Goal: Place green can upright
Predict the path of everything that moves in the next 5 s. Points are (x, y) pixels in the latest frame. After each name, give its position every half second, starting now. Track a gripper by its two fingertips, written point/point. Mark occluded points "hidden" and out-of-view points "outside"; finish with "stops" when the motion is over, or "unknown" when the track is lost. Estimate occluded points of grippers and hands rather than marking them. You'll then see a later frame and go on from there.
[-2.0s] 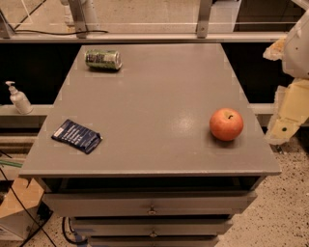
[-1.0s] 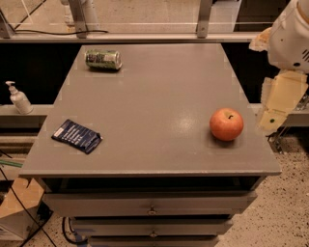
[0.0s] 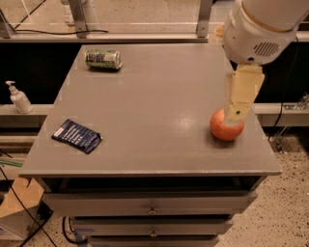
robot gripper: (232, 123)/(211, 41) (216, 117)/(190, 38) (211, 114)/(186, 37) (201, 108)/(175, 36) (183, 98)/(157, 35) (170, 89)/(144, 33) (159, 84)/(137, 31) (151, 83)/(130, 30) (143, 82)/(124, 29) (133, 81)/(115, 29) (123, 81)/(105, 31)

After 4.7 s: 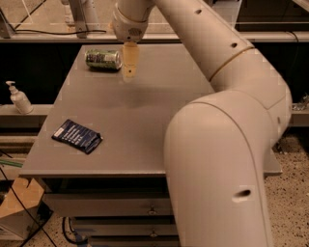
green can: (103, 59) (103, 59) (103, 59) (103, 59) (103, 59) (103, 59) (103, 59) (103, 59) (103, 59) (106, 65) (108, 65)
robot gripper: (128, 81)/(110, 29) (120, 81)/(102, 32) (116, 81)/(99, 35) (113, 82)/(98, 37) (111, 82)/(97, 39) (110, 81)/(97, 38) (108, 82)/(98, 39) (108, 84)/(99, 42) (107, 87)/(99, 46) (105, 84)/(99, 53) (103, 80)/(99, 55)

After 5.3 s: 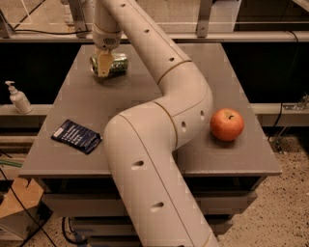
green can: (109, 65) (113, 48) (117, 32) (119, 30) (120, 31) (123, 33) (127, 36) (131, 43) (135, 50) (138, 55) (141, 58)
robot gripper: (102, 78)/(99, 55) (107, 61)/(102, 38) (109, 46)/(104, 23) (111, 44)/(105, 20) (111, 45)/(106, 20) (112, 45)/(110, 21) (114, 43)/(116, 22) (118, 48)/(123, 28) (122, 52)/(129, 34) (126, 56)/(134, 39) (129, 59)/(138, 42)

